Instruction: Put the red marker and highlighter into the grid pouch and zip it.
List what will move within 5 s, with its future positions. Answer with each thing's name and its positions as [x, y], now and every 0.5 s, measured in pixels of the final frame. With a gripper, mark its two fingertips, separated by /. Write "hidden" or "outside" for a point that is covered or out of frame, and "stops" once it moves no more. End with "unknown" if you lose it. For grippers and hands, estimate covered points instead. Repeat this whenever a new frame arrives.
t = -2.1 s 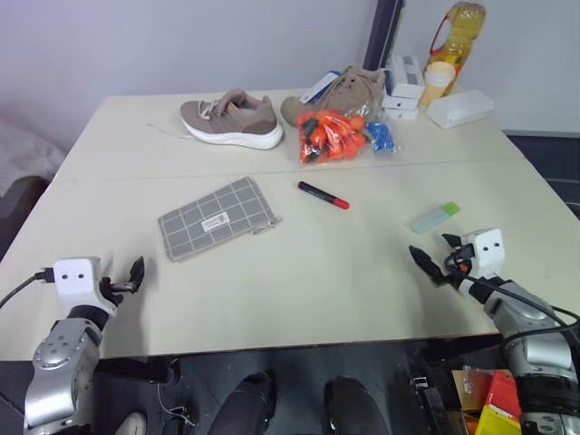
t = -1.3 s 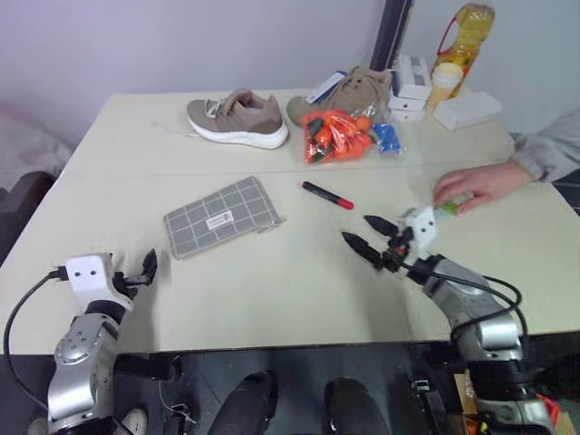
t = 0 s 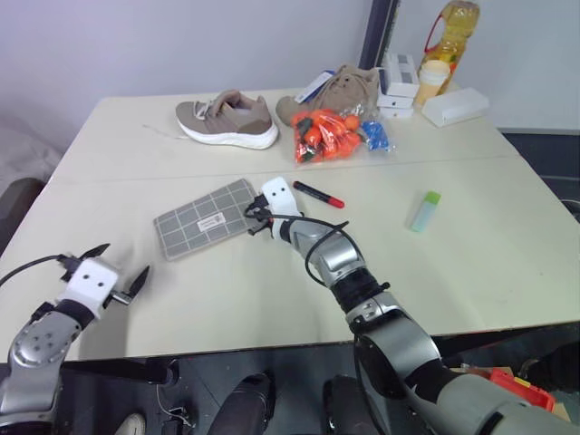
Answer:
gray grid pouch: [210, 219] [210, 219] [215, 210] [230, 210] [242, 208] [246, 209] [252, 200] [253, 198] [230, 203] [231, 198] [244, 195]
black marker with red cap: [320, 195] [320, 195] [320, 195] [320, 195] [320, 195] [320, 195] [320, 195] [320, 195] [316, 195] [318, 191] [309, 199]
left gripper: [111, 244]/[150, 266] [179, 224]/[186, 251] [191, 228]/[189, 238] [206, 231]/[206, 240] [217, 231]/[220, 238] [225, 233]/[228, 240] [230, 227]/[233, 233] [228, 219]/[233, 225] [216, 224]/[220, 229] [217, 221]/[222, 226] [229, 217]/[234, 222]
right gripper: [244, 211]/[249, 205] [242, 218]/[248, 211] [263, 209]/[269, 198] [280, 196]/[290, 185] [293, 200]/[296, 188] [260, 226]/[264, 222] [218, 253]/[222, 247] [242, 241]/[253, 217] [314, 203]/[327, 186] [321, 201]/[328, 195] [314, 210]/[321, 203]

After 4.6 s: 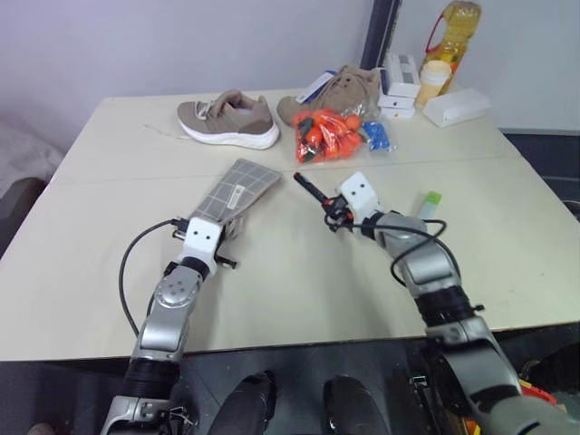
gray grid pouch: [234, 197] [247, 195] [259, 196] [274, 208] [286, 211] [286, 194] [288, 191] [287, 189] [289, 191] [299, 205] [302, 215]
black marker with red cap: [316, 193] [307, 200] [299, 207] [294, 217] [288, 218] [285, 195] [288, 193] [286, 190] [286, 191] [297, 205] [305, 213]
green highlighter: [425, 211] [425, 211] [425, 211] [425, 211] [425, 211] hidden [421, 208] [367, 208] [323, 209] [316, 214] [308, 220]
left gripper: [221, 218]/[226, 223] [231, 217]/[236, 221] [240, 218]/[244, 223] [254, 227]/[256, 235] [264, 230]/[264, 239] [262, 215]/[265, 221] [265, 212]/[268, 217] [260, 210]/[264, 215] [258, 210]/[262, 215] [268, 218]/[269, 226] [279, 227]/[276, 237]
right gripper: [321, 204]/[327, 198] [313, 212]/[319, 204] [307, 219]/[313, 209] [303, 232]/[309, 213] [319, 235]/[332, 210] [389, 215]/[417, 201] [413, 219]/[430, 212] [367, 222]/[380, 211] [329, 224]/[339, 211] [323, 228]/[332, 214] [314, 235]/[321, 212]

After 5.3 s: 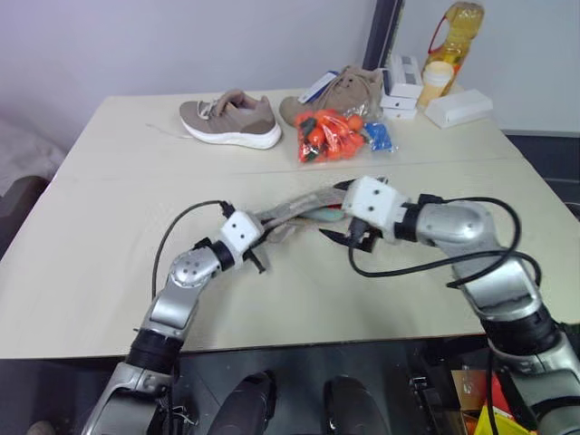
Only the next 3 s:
gray grid pouch: [307, 208] [324, 181] [329, 188] [321, 182] [311, 176] [308, 188] [308, 236]
green highlighter: [317, 213] [328, 178] hidden hidden hidden hidden hidden
left gripper: [275, 218]/[275, 227] [294, 194]/[295, 198] [289, 206]/[291, 211] [286, 197]/[287, 201] [280, 188]/[282, 192] [272, 203]/[275, 207] [246, 224]/[265, 249]
right gripper: [318, 229]/[333, 186] [300, 226]/[324, 194] [285, 213]/[300, 203] [308, 202]/[316, 195] [324, 194]/[329, 189] [396, 161]/[401, 156] [372, 228]/[397, 209]

